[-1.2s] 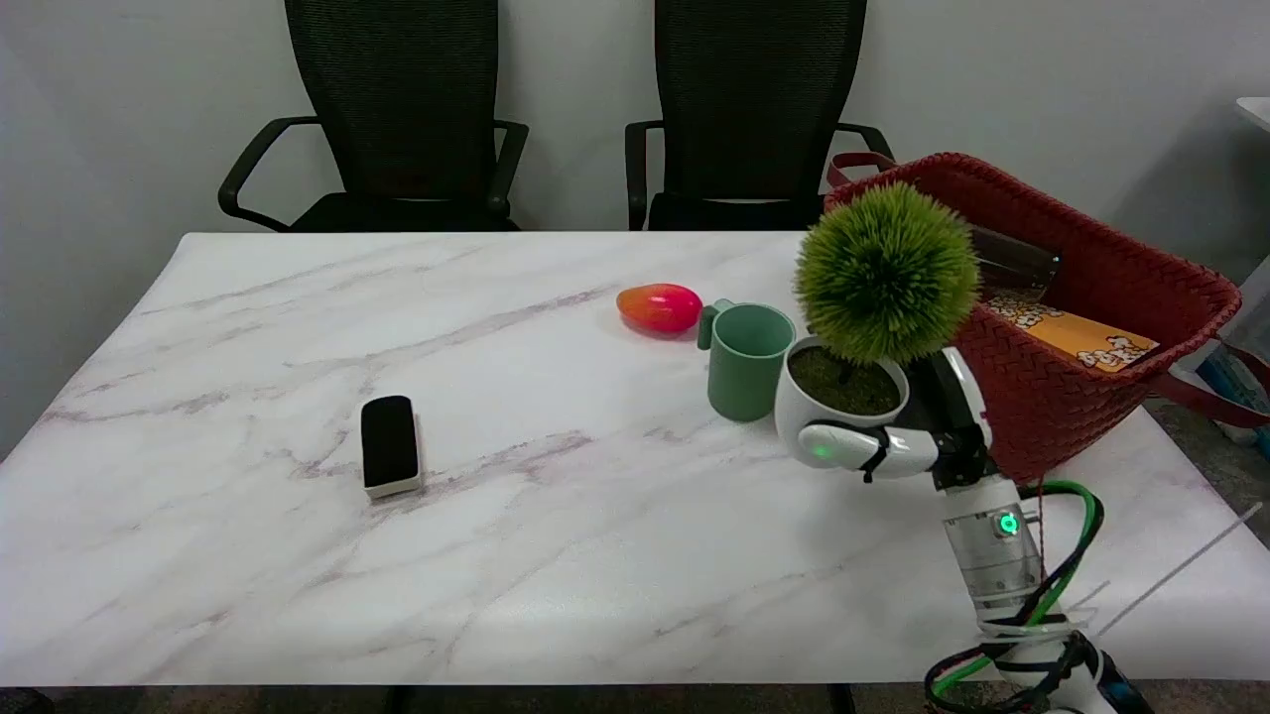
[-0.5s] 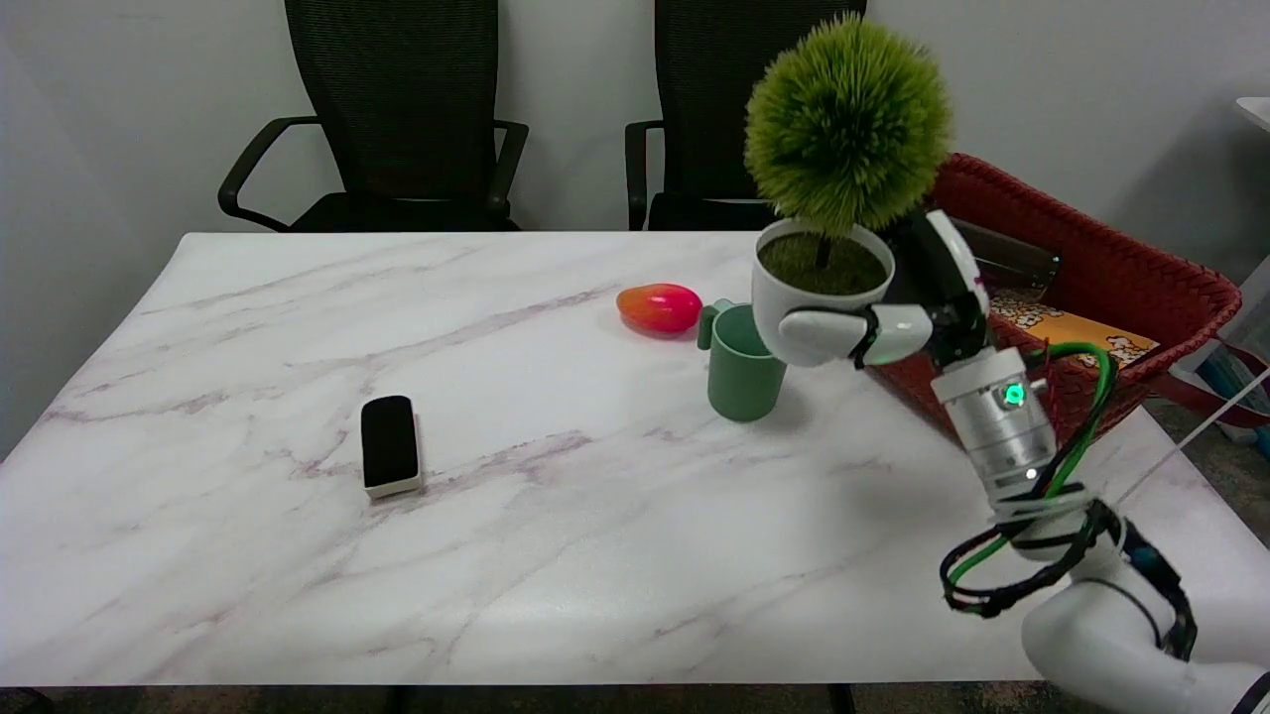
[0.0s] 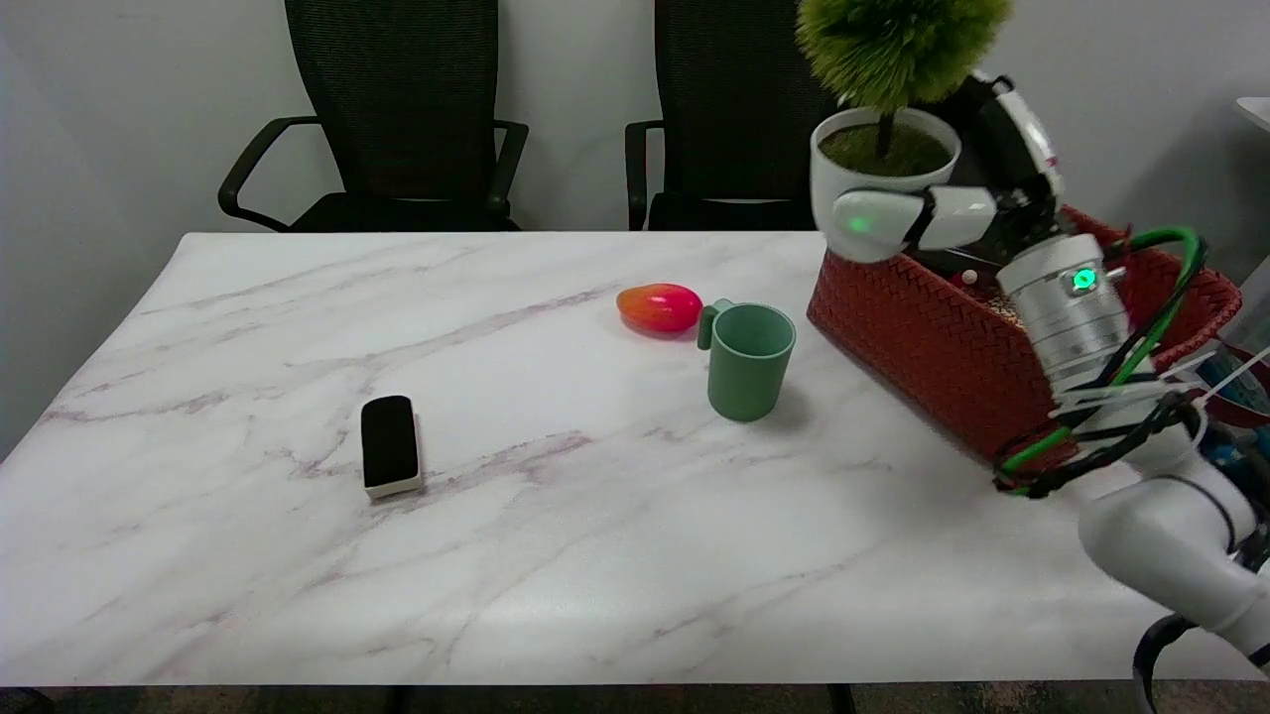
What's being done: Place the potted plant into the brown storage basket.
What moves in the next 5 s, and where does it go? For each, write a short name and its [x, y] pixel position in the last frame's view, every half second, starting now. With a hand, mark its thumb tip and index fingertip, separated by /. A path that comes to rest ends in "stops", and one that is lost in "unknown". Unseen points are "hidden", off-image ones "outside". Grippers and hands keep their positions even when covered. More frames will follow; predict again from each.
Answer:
green plant in white pot: [895, 89] [1028, 56] [1118, 79] [1123, 115] [1087, 125] [1041, 169] [1023, 198] [1017, 209] [1016, 222] [1014, 235] [1012, 254]
white and black robot hand: [837, 210]/[869, 109] [964, 151]/[987, 71] [1048, 158]/[1071, 108] [1059, 192]/[1083, 148] [1032, 204]/[1062, 157] [1003, 249]/[1030, 192] [995, 276]/[1020, 213] [995, 281]/[1018, 213] [1002, 279]/[1018, 206] [1009, 278]/[1018, 198] [1013, 250]/[1028, 157]

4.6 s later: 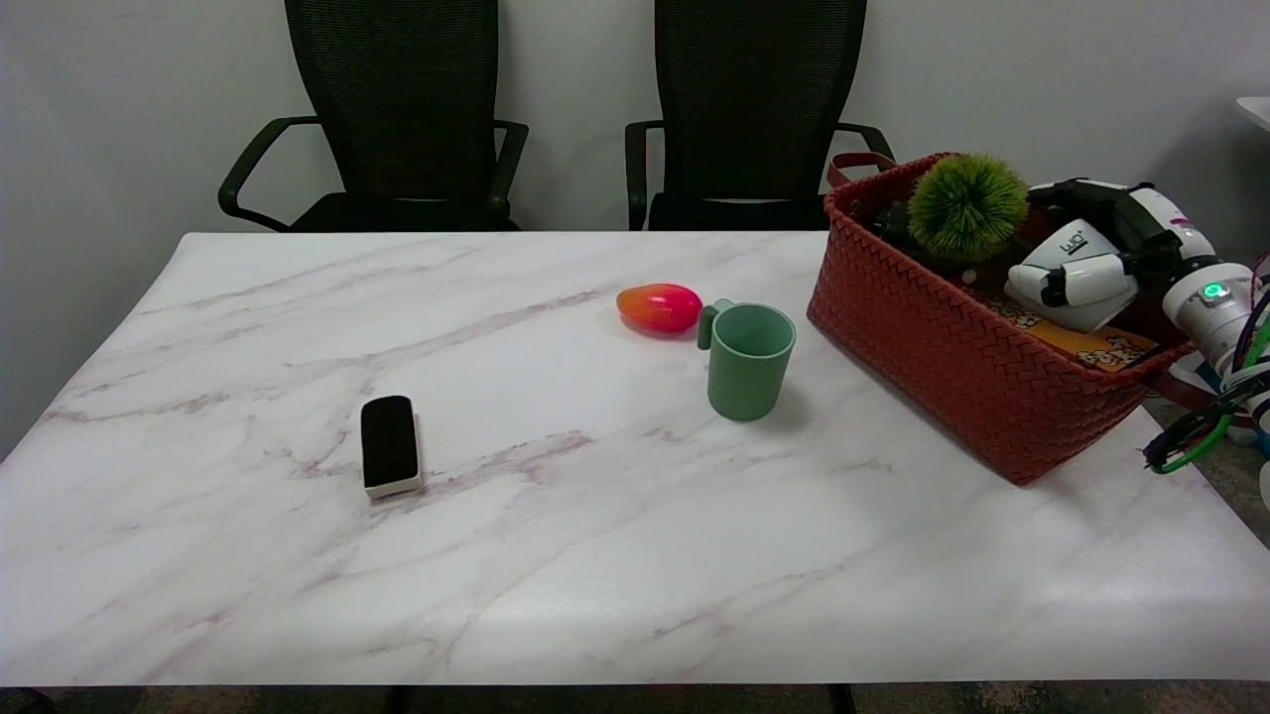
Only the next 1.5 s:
green plant in white pot: [1014, 238] [1011, 259] [1008, 279] [1006, 296]
white and black robot hand: [1010, 278]/[1018, 196] [1014, 243]/[1031, 147] [1017, 208]/[1044, 99] [1020, 180]/[1054, 59]

